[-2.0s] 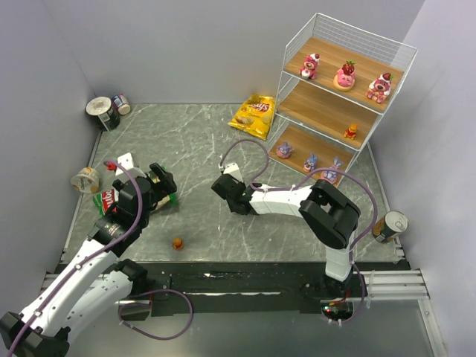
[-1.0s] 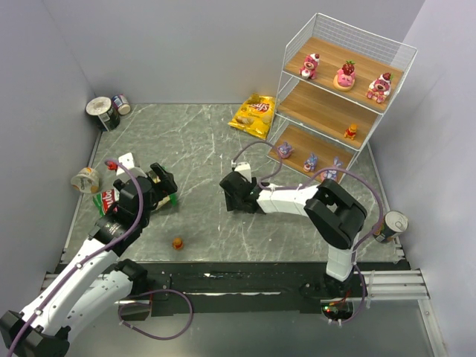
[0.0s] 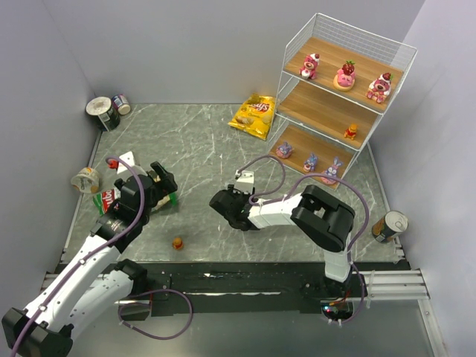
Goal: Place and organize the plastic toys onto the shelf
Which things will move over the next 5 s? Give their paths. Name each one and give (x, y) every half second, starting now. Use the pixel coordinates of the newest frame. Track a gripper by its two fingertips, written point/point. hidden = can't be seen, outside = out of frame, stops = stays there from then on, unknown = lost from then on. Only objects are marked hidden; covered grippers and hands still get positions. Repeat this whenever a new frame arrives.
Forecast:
robot's right gripper: (235, 200)/(247, 201) (240, 200)/(246, 201) (263, 183)/(271, 184) (295, 144)/(304, 146) (307, 125)/(316, 128) (318, 118)/(327, 121) (320, 122)/(328, 125) (321, 122)/(329, 126) (323, 120)/(330, 124) stops

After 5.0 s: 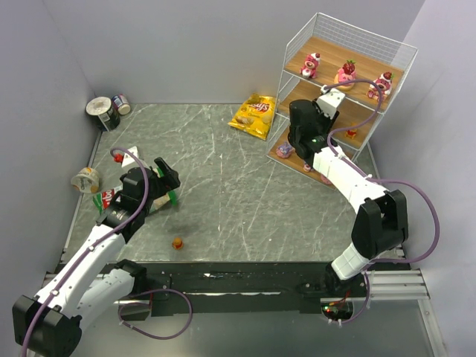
small orange bear figurine: (178, 243) (178, 243) (178, 243) (178, 243) (178, 243) hidden hidden hidden hidden (201, 219) (201, 219)
robot's left gripper: (153, 182)/(175, 172) (153, 182)/(175, 172) (152, 182)/(174, 171) (147, 181)/(169, 170) (133, 187)/(154, 172) (124, 192)/(145, 174) (124, 193)/(146, 176) (127, 193)/(149, 176) (129, 193)/(150, 177) (131, 193)/(153, 177) (132, 193)/(154, 177)
robot's right gripper: (323, 118)/(332, 123) (318, 117)/(335, 127) (314, 123)/(334, 134) (265, 150)/(287, 155) (196, 233)/(206, 228) (159, 253)/(159, 252) (164, 255)/(164, 255) (173, 249)/(173, 249) (198, 233)/(198, 233) (214, 221)/(214, 221) (207, 235)/(220, 229)

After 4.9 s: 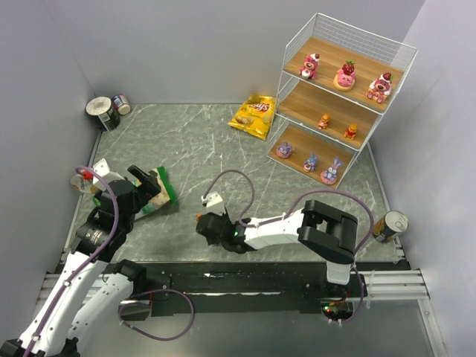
robot's left gripper: (132, 193)/(153, 177) (140, 195)/(162, 181) (149, 196)/(172, 185) (149, 194)/(172, 185) (149, 194)/(172, 184) (148, 194)/(171, 185) (150, 195)/(173, 185) (154, 194)/(176, 184) (157, 190)/(179, 180) stops
robot's right gripper: (209, 232)/(220, 227) (193, 227)/(208, 222) (191, 218)/(207, 216) (194, 224)/(208, 215) (196, 220)/(202, 214) (224, 199)/(233, 196) (267, 137)/(277, 139) (290, 110)/(299, 112) (295, 106)/(304, 109) (292, 111)/(301, 114) (293, 109)/(302, 113)

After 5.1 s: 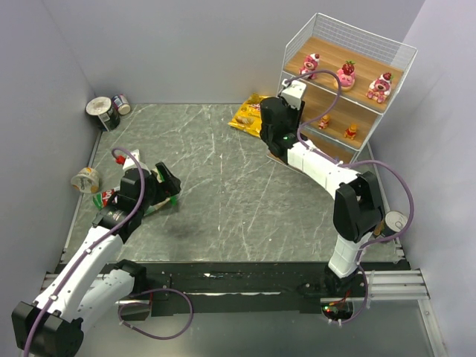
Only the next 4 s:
robot's left gripper: (155, 189)/(178, 179) (154, 188)/(176, 178) (154, 188)/(176, 178) (154, 188)/(176, 178) (153, 187)/(175, 177) (152, 187)/(174, 176) (152, 183)/(173, 173) (151, 170)/(173, 161) (153, 172)/(176, 163)
robot's right gripper: (293, 109)/(302, 112) (296, 106)/(304, 110) (296, 106)/(305, 110) (293, 105)/(308, 112) (290, 107)/(308, 115) (283, 116)/(303, 122) (284, 123)/(307, 130) (316, 157)/(342, 163) (344, 169)/(373, 175)

